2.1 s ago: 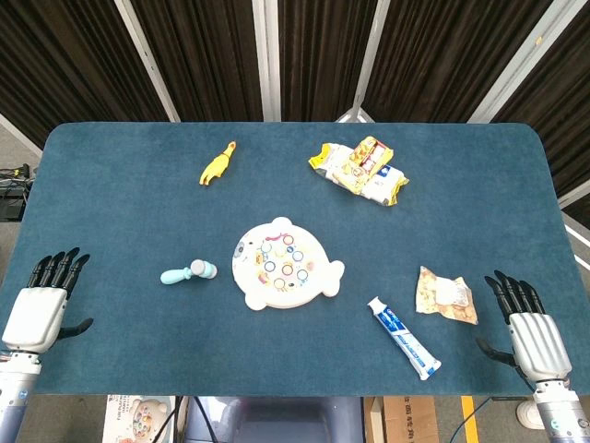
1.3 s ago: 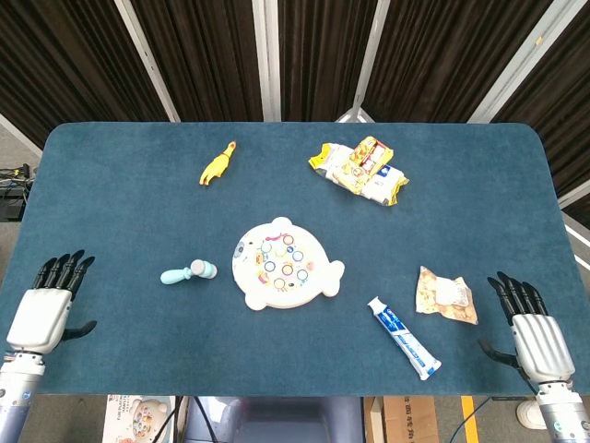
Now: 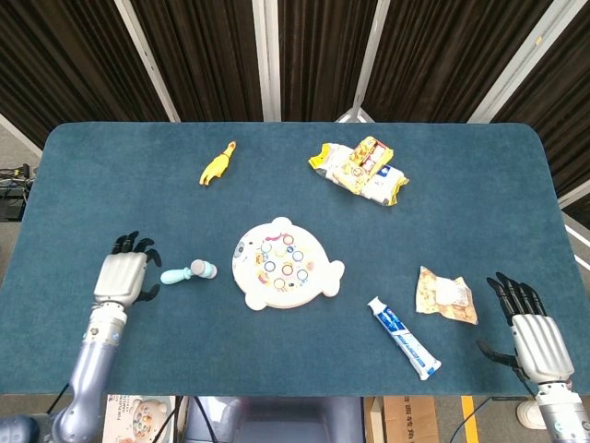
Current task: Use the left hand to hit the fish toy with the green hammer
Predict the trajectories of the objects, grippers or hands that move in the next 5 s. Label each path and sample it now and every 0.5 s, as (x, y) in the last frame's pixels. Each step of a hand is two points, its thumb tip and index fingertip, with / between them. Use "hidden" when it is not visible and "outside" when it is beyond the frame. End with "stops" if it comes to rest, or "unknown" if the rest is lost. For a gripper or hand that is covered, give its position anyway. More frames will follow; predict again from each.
mint green toy hammer: (190, 272) (190, 272) (190, 272) (190, 272) (190, 272) (190, 270) (189, 262) (196, 247) (213, 237) (231, 233) (245, 234)
left robot hand: (158, 286)/(159, 265) (179, 279)/(180, 262) (187, 278)/(188, 264) (192, 278)/(192, 264) (193, 278)/(193, 264) (193, 276)/(193, 261) (190, 268)/(190, 252) (196, 253)/(198, 235) (214, 243)/(218, 223) (230, 239)/(236, 218) (243, 240)/(251, 219)

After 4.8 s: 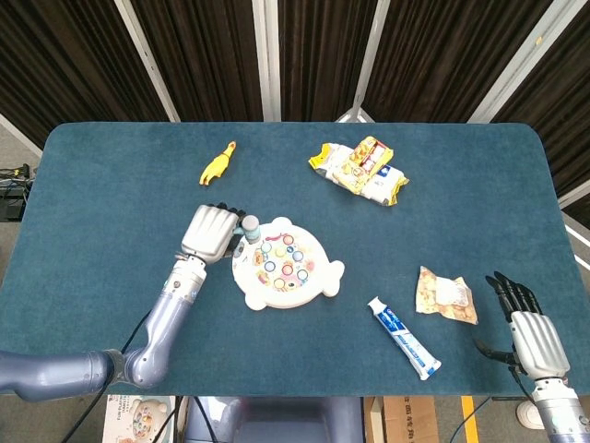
mint green toy hammer: (238, 231) (255, 238) (252, 239) (253, 241) (265, 242) (268, 245) (269, 244) (239, 246) (188, 261) (172, 266) (173, 271)
left robot hand: (234, 238)/(243, 216) (256, 243)/(264, 223) (253, 244)/(259, 223) (254, 245)/(261, 225) (265, 246)/(271, 225) (268, 249)/(275, 228) (269, 248)/(275, 228) (240, 251)/(245, 231) (189, 267)/(192, 247) (173, 271)/(177, 253) (173, 276)/(178, 259)

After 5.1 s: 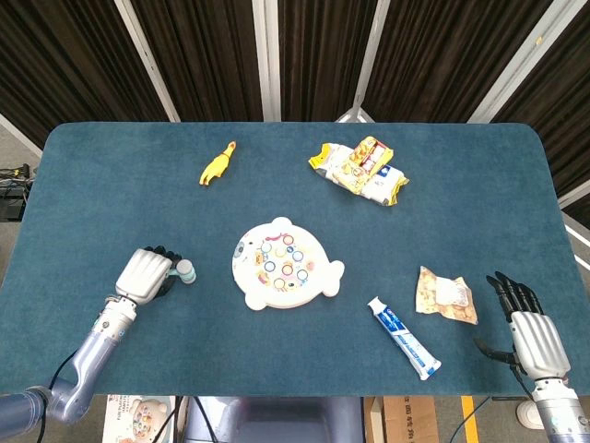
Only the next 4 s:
mint green toy hammer: (173, 272) (168, 277) (159, 278) (158, 274) stops
left robot hand: (173, 277)/(179, 260) (167, 283)/(176, 264) (158, 286)/(166, 266) (158, 284)/(165, 263) (154, 287)/(163, 262) (152, 282)/(160, 259) (151, 280)/(159, 258) (148, 280)/(155, 259) (147, 280)/(153, 258)

